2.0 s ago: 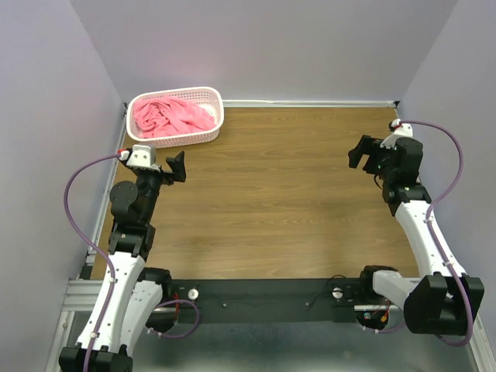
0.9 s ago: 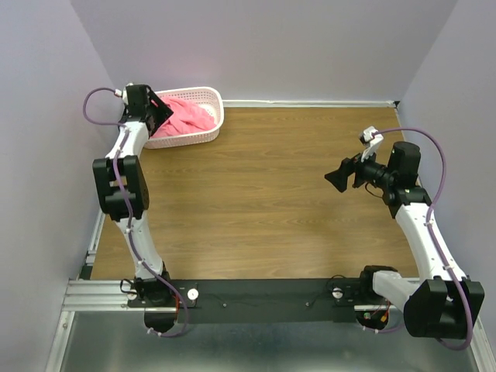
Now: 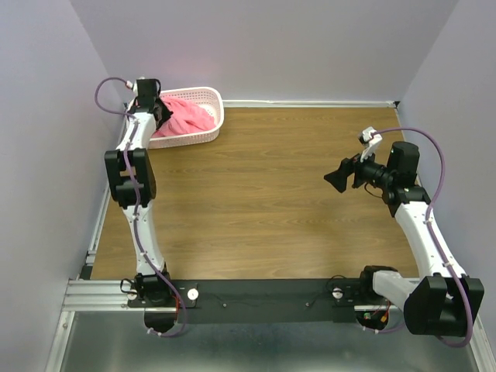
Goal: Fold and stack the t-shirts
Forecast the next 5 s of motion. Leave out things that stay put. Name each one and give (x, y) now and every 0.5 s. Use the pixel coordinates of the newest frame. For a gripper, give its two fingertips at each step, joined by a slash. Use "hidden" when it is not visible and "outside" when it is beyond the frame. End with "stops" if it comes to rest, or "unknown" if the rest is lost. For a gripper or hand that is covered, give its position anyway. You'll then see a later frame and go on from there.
pink t-shirt: (172, 117) (199, 87) (244, 144) (262, 169) (264, 181) (266, 180) stops
robot's left gripper: (166, 116)/(166, 116) (181, 10)/(181, 10) (240, 40)/(240, 40) (274, 91)/(274, 91) (233, 124)/(258, 136) (192, 150)/(220, 162) (194, 153)/(221, 167) (224, 177)/(242, 198) (247, 182)/(259, 200) (258, 191)/(266, 205) (255, 200)/(255, 200)
robot's right gripper: (325, 175)/(343, 164) (325, 176)/(343, 164) (327, 175)/(345, 164) (327, 175)/(346, 164) (325, 179)/(342, 166) (305, 204)/(313, 186) (289, 197)/(296, 180) (289, 192)/(297, 180) (289, 191)/(292, 188) (292, 183)/(292, 183) (305, 166)/(305, 166)

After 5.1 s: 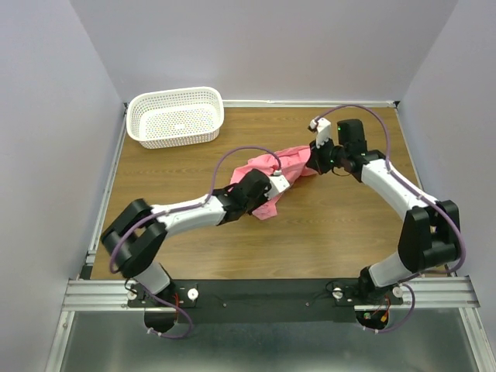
pink t-shirt: (268, 177) (283, 165) (293, 156) (310, 155) (290, 190) (285, 215) stops
robot's left gripper: (255, 196)/(255, 196) (228, 124)/(228, 124) (189, 108)/(189, 108) (179, 107)/(179, 107) (237, 87)/(237, 87) (246, 158)/(246, 158) (244, 157)/(244, 157) (240, 154)/(240, 154) (234, 156)/(234, 156) (232, 154)/(232, 154) (230, 154)/(230, 154)
robot's right gripper: (307, 164)/(307, 164) (357, 94)/(357, 94) (420, 59)/(420, 59) (468, 51)/(468, 51) (387, 124)/(387, 124) (344, 205)/(344, 205) (339, 210)/(347, 198) (373, 191)/(377, 190) (368, 187)/(379, 182) (340, 188)/(348, 187) (350, 185)/(358, 185)

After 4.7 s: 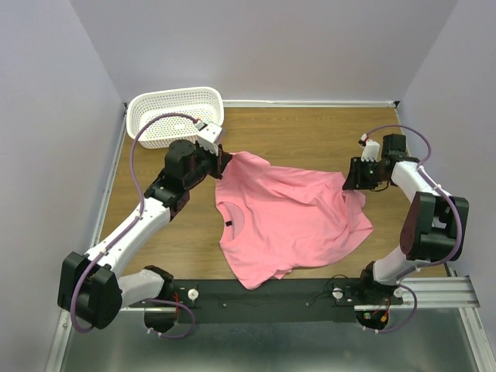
pink t-shirt: (287, 215) (287, 215) (283, 212) (278, 208) stops
robot's left gripper: (231, 155)/(231, 155) (230, 153)/(230, 153) (227, 152)/(227, 152) (216, 145)/(216, 145) (227, 156)/(227, 156) (229, 158)/(229, 158) stops
robot's right gripper: (343, 188)/(350, 188) (347, 188)/(356, 188) (353, 177)/(353, 177) (388, 172)/(388, 172) (376, 204)/(386, 201) (350, 175)/(363, 171) (325, 202)/(329, 199) (329, 197)/(332, 193) (308, 178)/(314, 174) (312, 175)/(316, 172) (308, 176)/(314, 173)

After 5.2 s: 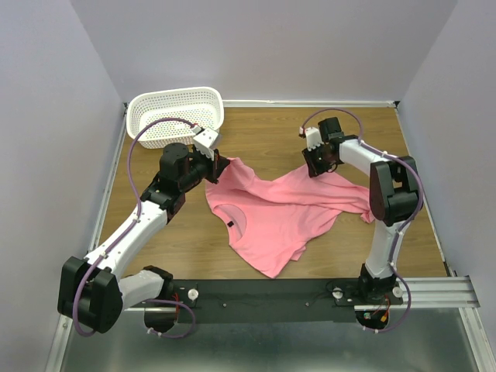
pink t-shirt: (279, 210) (284, 198) (281, 206) (281, 208) (281, 208) (281, 208) (281, 200) (277, 153) (306, 169) (303, 202) (294, 211)
robot's left gripper: (229, 160)/(229, 160) (226, 155)/(226, 155) (224, 154)/(224, 154) (225, 159)/(225, 159) (225, 159)/(225, 159) (225, 159)/(225, 159) (224, 152)/(224, 152) (170, 113)/(170, 113) (147, 104)/(147, 104) (242, 118)/(242, 118) (256, 121)/(256, 121)
robot's right gripper: (310, 176)/(313, 174) (329, 146)/(329, 146) (326, 170)/(326, 170) (322, 183)/(324, 181) (322, 181)/(326, 178) (325, 177)/(325, 177) (341, 142)/(341, 142) (443, 54)/(443, 54) outside (374, 149)/(374, 149) (369, 153)/(369, 153)

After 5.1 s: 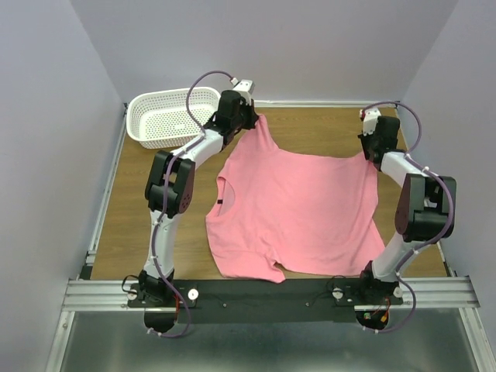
pink t-shirt: (295, 208) (298, 198) (298, 197) (298, 197) (299, 197) (300, 197) (300, 197) (301, 198) (310, 200) (326, 206) (326, 206)
robot's left gripper: (257, 117)/(257, 117) (255, 113)/(255, 113) (247, 99)/(258, 101) (233, 99)/(246, 103) (221, 182)/(232, 182) (220, 205)/(232, 202) (212, 219)/(224, 214) (218, 205)/(231, 203) (220, 191)/(233, 190) (243, 130)/(257, 133) (274, 118)/(285, 120)
robot's right gripper: (371, 149)/(371, 149) (376, 137)/(376, 137) (375, 133)/(379, 132) (354, 151)/(363, 148) (366, 187)/(375, 187) (373, 205)/(382, 205) (374, 207)/(385, 206) (381, 212)/(392, 211) (398, 220)/(398, 220) (406, 226)/(422, 224) (369, 199)/(380, 196)

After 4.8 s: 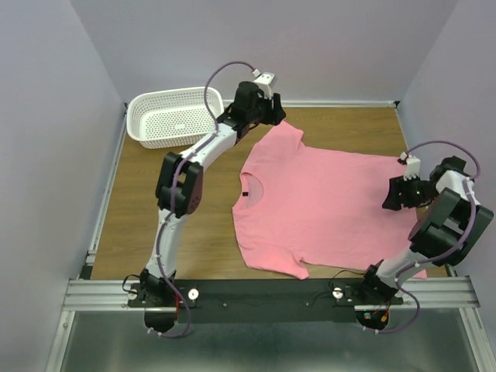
robot's left gripper: (272, 110)/(283, 114) (264, 125)/(274, 126) (257, 141)/(262, 141) (245, 164)/(245, 164) (250, 127)/(257, 128) (243, 138)/(249, 139) (244, 137)/(250, 138) (247, 138)/(247, 138) (248, 133)/(248, 133) (248, 135)/(248, 135) (248, 138)/(248, 138)
robot's right gripper: (383, 206)/(395, 202) (359, 190)/(368, 187) (357, 187)/(366, 186) (358, 186)/(367, 185) (355, 186)/(364, 185) (354, 187)/(363, 185) (354, 187)/(363, 185) (359, 184)/(369, 183) (381, 171)/(395, 172) (391, 155)/(403, 156) (393, 155)/(397, 156)

